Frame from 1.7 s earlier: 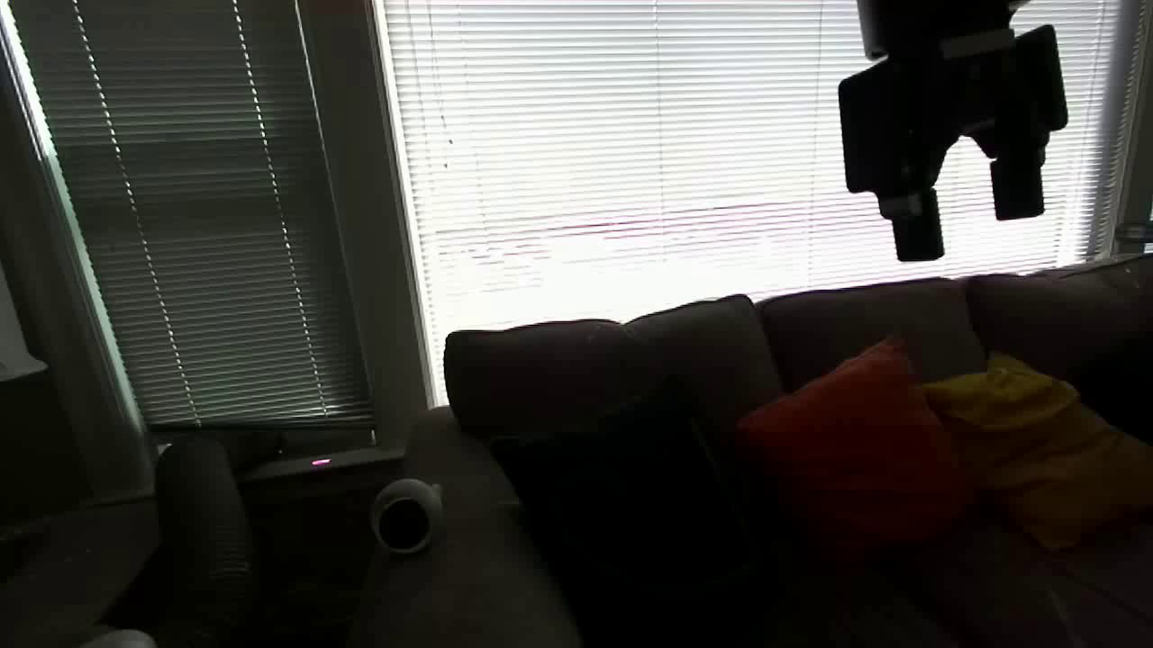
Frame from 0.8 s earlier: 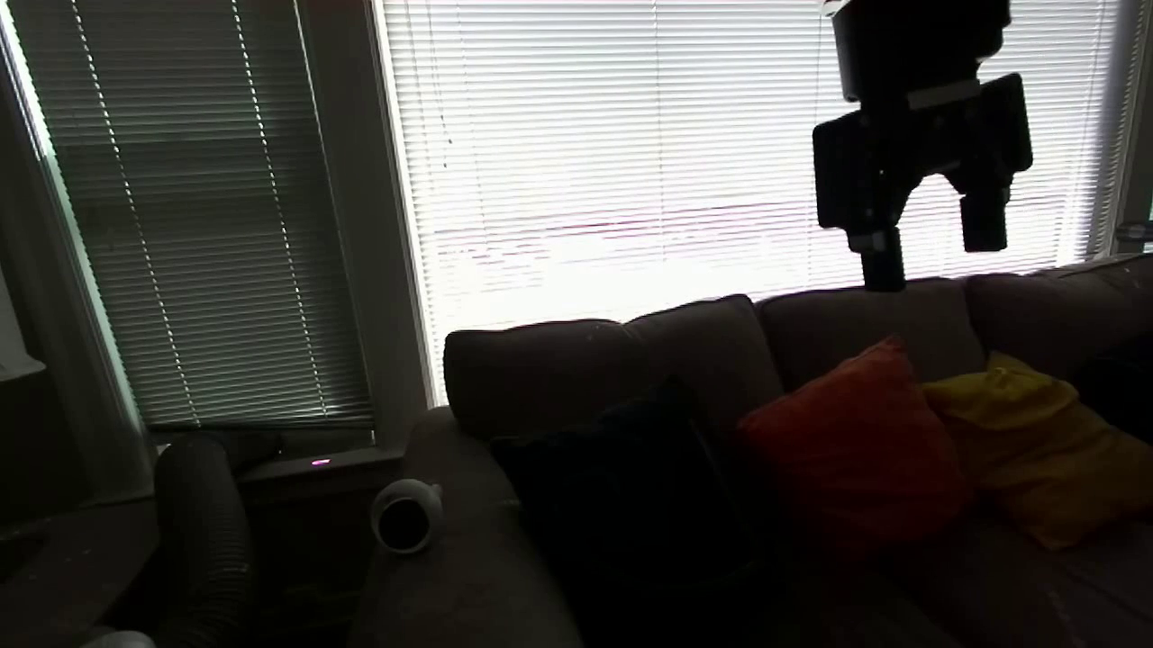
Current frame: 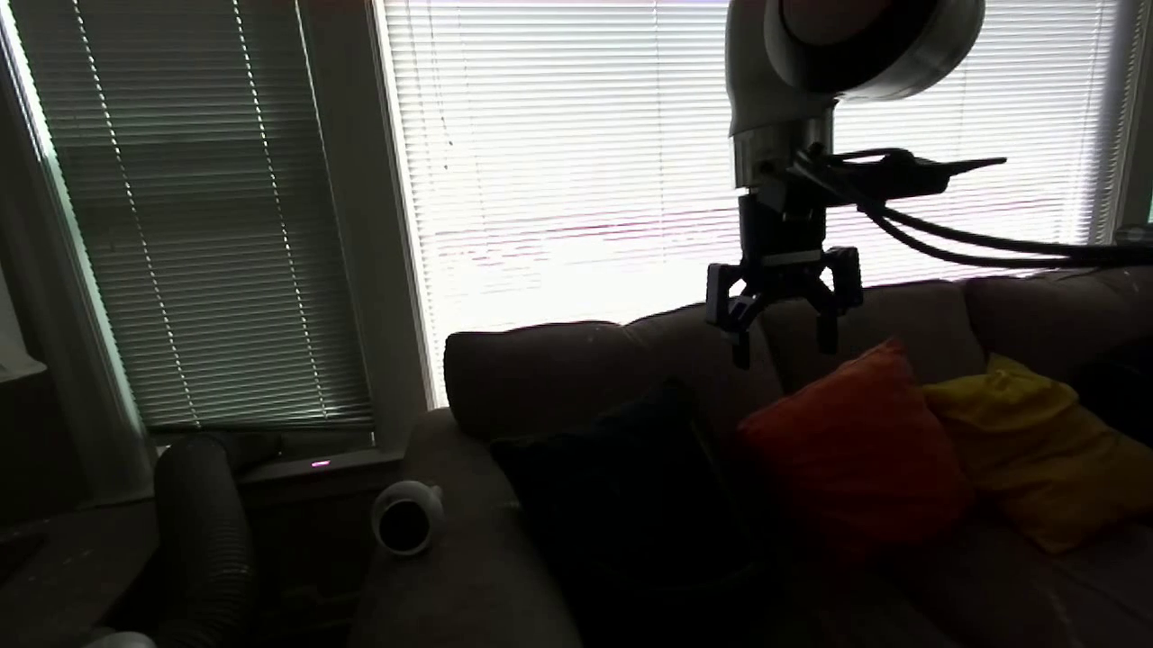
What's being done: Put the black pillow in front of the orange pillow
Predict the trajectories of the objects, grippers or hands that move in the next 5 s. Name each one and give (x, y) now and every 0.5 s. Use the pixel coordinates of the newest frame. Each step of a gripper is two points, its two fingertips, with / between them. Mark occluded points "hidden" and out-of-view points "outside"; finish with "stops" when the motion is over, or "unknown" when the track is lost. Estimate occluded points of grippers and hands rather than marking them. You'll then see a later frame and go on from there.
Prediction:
gripper: (825, 351)/(747, 365) (736, 331)/(676, 343) (725, 358)/(668, 368) (722, 356)/(664, 366) (676, 372)/(622, 376) (657, 402)/(605, 404) (653, 425)/(602, 423) (655, 444)/(604, 443) (661, 452)/(611, 456) (657, 459)/(608, 465) (659, 464)/(611, 470)

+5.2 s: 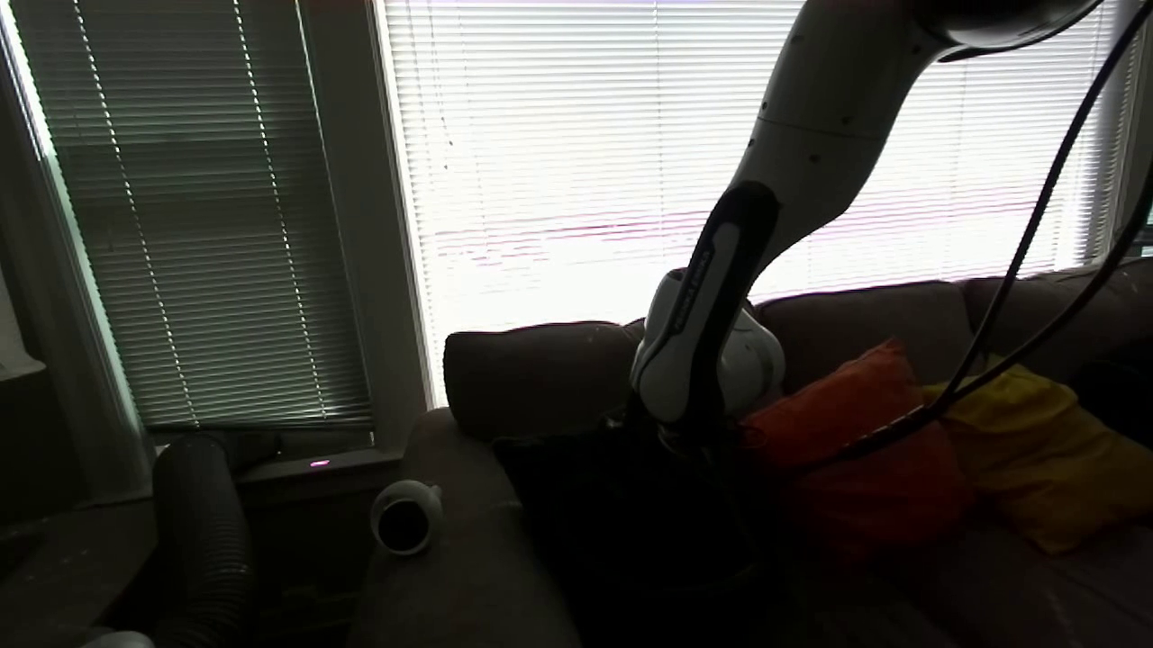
black pillow: (640, 517) (641, 517) (641, 517) (644, 494) (652, 448) (688, 382) (739, 338) (809, 355) (879, 373) (883, 400) (887, 428)
gripper: (654, 466)/(611, 472) (637, 471)/(620, 474) (630, 472)/(628, 472) (632, 427)/(630, 427) (662, 334)/(660, 334) (691, 256)/(689, 256) (722, 219)/(720, 220) (776, 228)/(774, 228) (858, 250)/(856, 251) (871, 276)/(868, 276) (903, 334)/(901, 335)

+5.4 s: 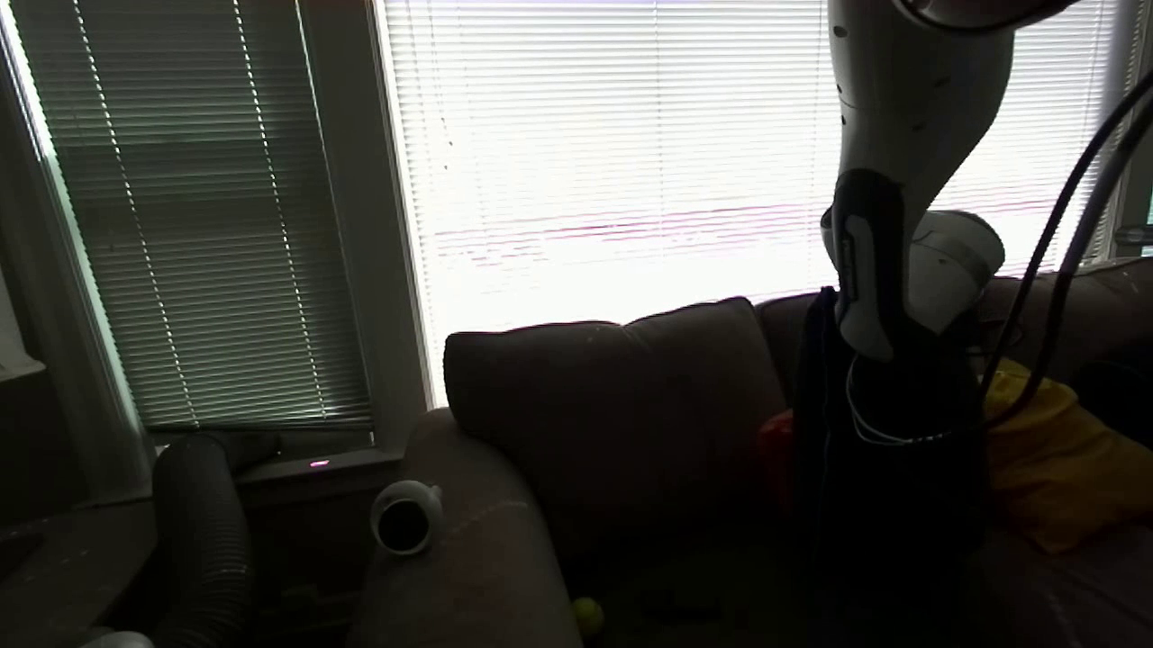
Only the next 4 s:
black pillow: (890, 450) (887, 466) (917, 479) (963, 491) (974, 505) (968, 519) (943, 528) (928, 528) (926, 527)
gripper: (923, 365)/(921, 365) (892, 388)/(890, 389) (949, 382)/(947, 383) (992, 372)/(989, 374) (1003, 356)/(1000, 358) (962, 384)/(960, 385) (928, 373)/(923, 377) (896, 331)/(864, 351) (868, 306)/(817, 329)

